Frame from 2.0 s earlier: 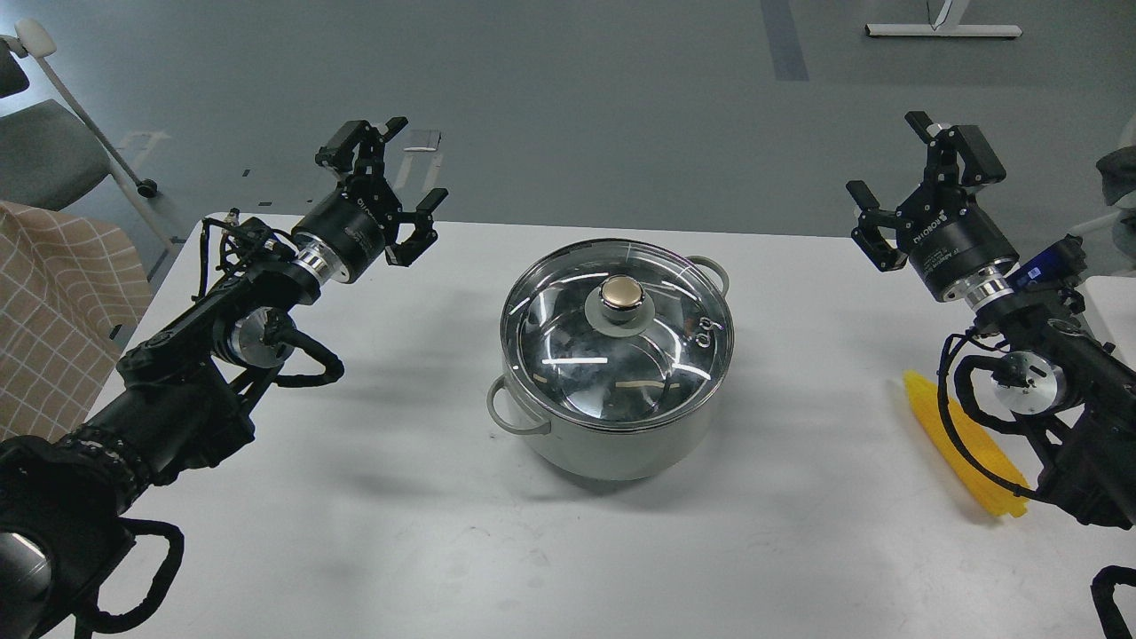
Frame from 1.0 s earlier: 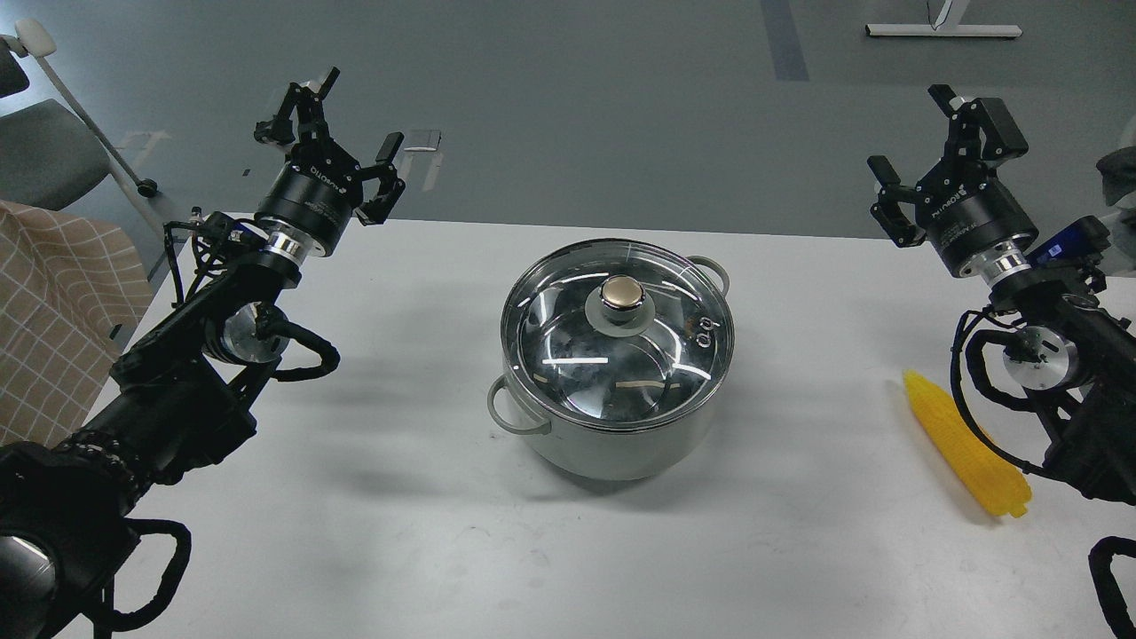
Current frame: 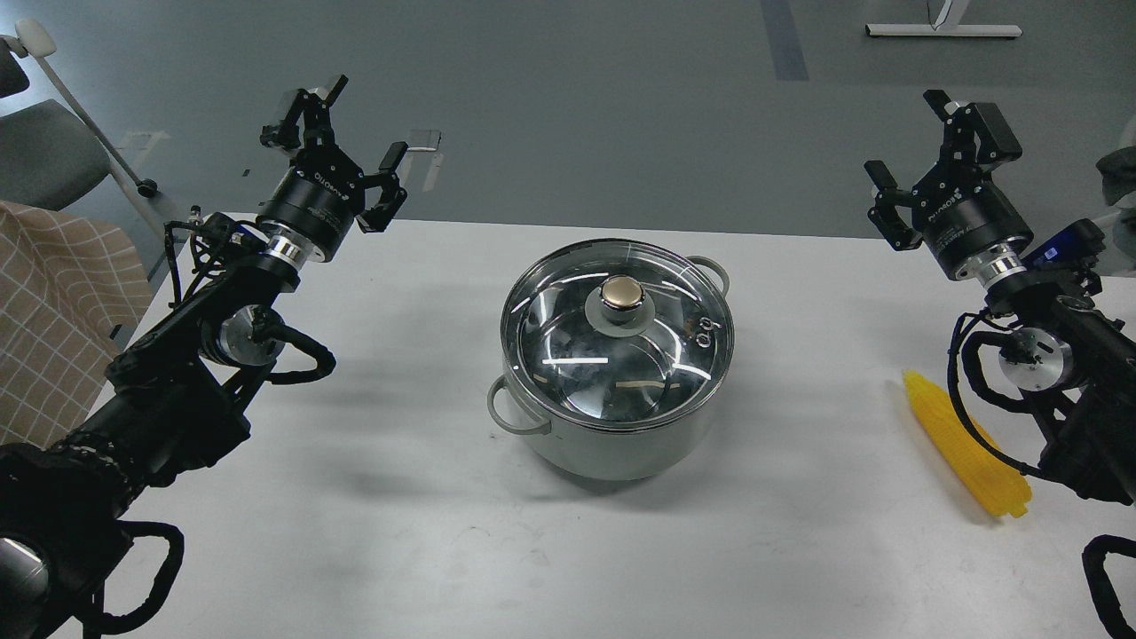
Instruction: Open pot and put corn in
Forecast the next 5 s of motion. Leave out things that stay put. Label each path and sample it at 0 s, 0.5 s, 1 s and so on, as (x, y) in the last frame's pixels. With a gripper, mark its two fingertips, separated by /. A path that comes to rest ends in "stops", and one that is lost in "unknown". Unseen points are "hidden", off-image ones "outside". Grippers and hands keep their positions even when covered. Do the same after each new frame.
glass pot lid with brass knob: (618, 334) (618, 334) (618, 334) (618, 334) (618, 334) (618, 334) (618, 334) (618, 334) (618, 334) (612, 317) (591, 281)
robot's left gripper: (341, 86)/(399, 145) (347, 80)/(405, 141) outside/(435, 38) (600, 109)/(556, 87) (662, 285)/(627, 214) (653, 317)/(620, 252) (644, 319)/(614, 262) (638, 317)/(610, 267) (633, 320)/(609, 278) (632, 311)/(618, 287) (632, 286)/(618, 257)
robot's right gripper: (924, 99)/(868, 164) (918, 97)/(863, 162) (939, 99)/(883, 164) (956, 97)/(898, 163) (953, 104)/(896, 169) (955, 112)/(898, 177) (947, 116)/(890, 181) stops

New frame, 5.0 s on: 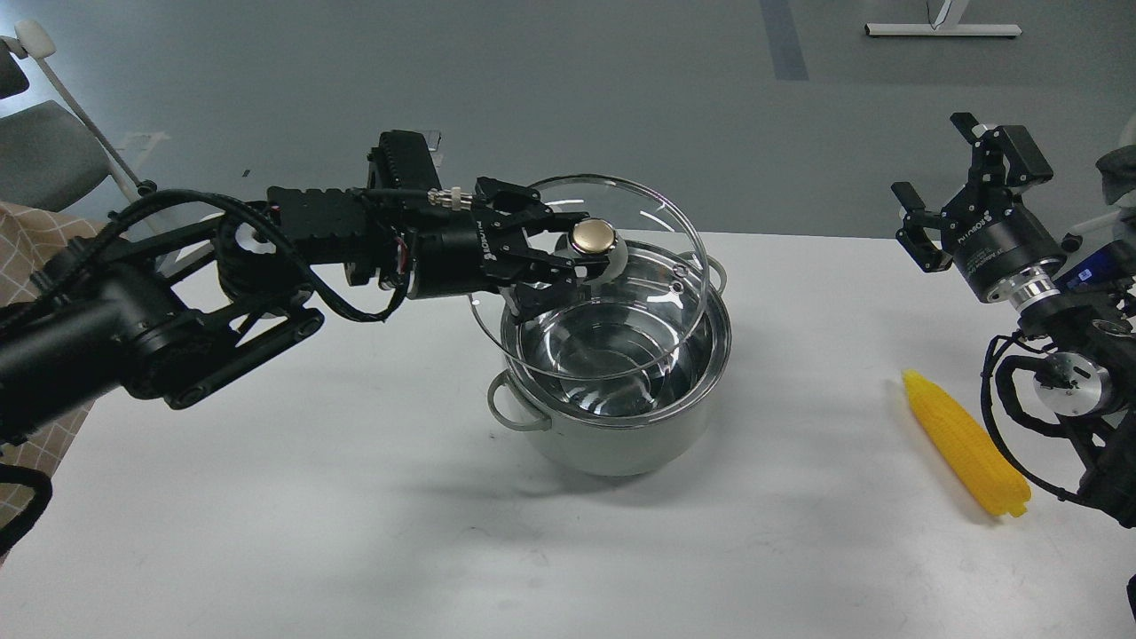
glass pot lid with brass knob: (589, 277) (395, 254) (325, 293) (293, 349) (298, 371) (295, 378) (291, 379) (292, 383) (290, 388) stops
robot's left gripper: (622, 277)/(608, 248) (428, 231)/(410, 203) (330, 277)/(309, 256) (296, 332)/(271, 314) (302, 356)/(274, 337) (302, 374)/(257, 345) (300, 373)/(245, 342) (293, 368)/(266, 353) (298, 383)/(244, 353) (287, 342)/(230, 313) (285, 81)/(250, 107)
robot's right gripper: (949, 122)/(893, 186) (953, 121)/(897, 186) (951, 125)/(895, 189) (951, 132)/(896, 195) (951, 137)/(897, 200) (952, 138)/(898, 201) (951, 138)/(897, 201) (951, 138)/(897, 201) (951, 138)/(897, 201) (951, 138)/(897, 201) (978, 89)/(932, 160)

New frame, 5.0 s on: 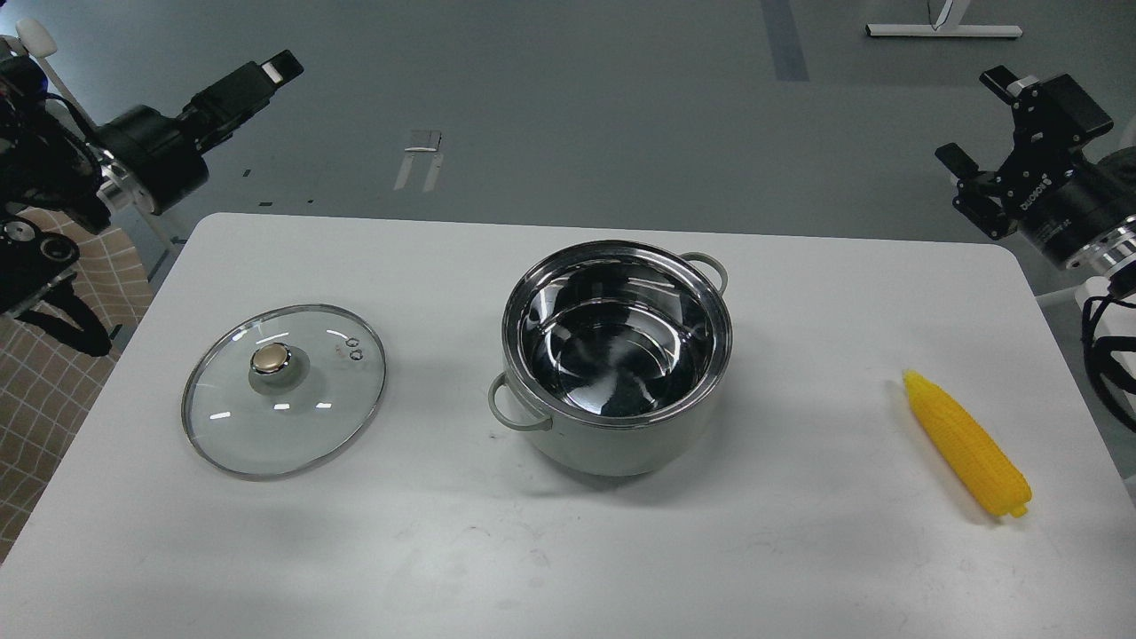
yellow corn cob: (967, 446) (967, 446) (967, 446) (967, 446) (967, 446) (966, 439) (969, 309) (849, 226) (696, 229) (654, 275) (624, 312)
robot's left gripper: (287, 72)/(255, 102) outside/(346, 36) outside/(401, 52) outside/(404, 56) outside/(407, 61) stops
robot's right gripper: (980, 85)/(935, 156) (993, 144)/(1012, 185) (1008, 357)/(1073, 338) (970, 417)/(1030, 404) (952, 451)/(1008, 437) (961, 456)/(961, 456) (974, 339)/(974, 339) (881, 220)/(881, 220) (715, 242)/(715, 242) (651, 297)/(651, 296) (637, 329)/(639, 326)

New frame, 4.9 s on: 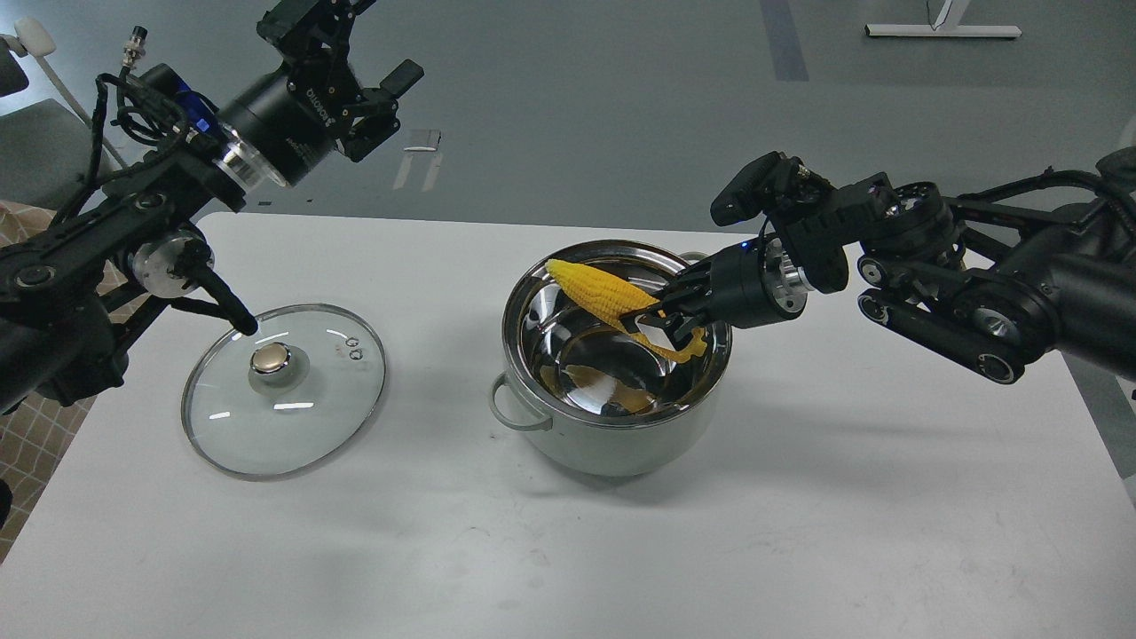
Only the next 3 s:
yellow corn cob: (625, 311) (618, 322) (611, 333) (605, 341) (609, 355) stops
robot's left gripper: outside/(413, 65) outside/(413, 64) outside/(411, 61) outside/(407, 58) outside/(405, 55) outside/(402, 55) outside/(379, 46)
robot's right gripper: (640, 324)/(642, 321) (618, 340)/(622, 336) (619, 356)/(626, 348) (611, 368)/(632, 345) (614, 371)/(649, 330) (617, 178)/(669, 143) outside

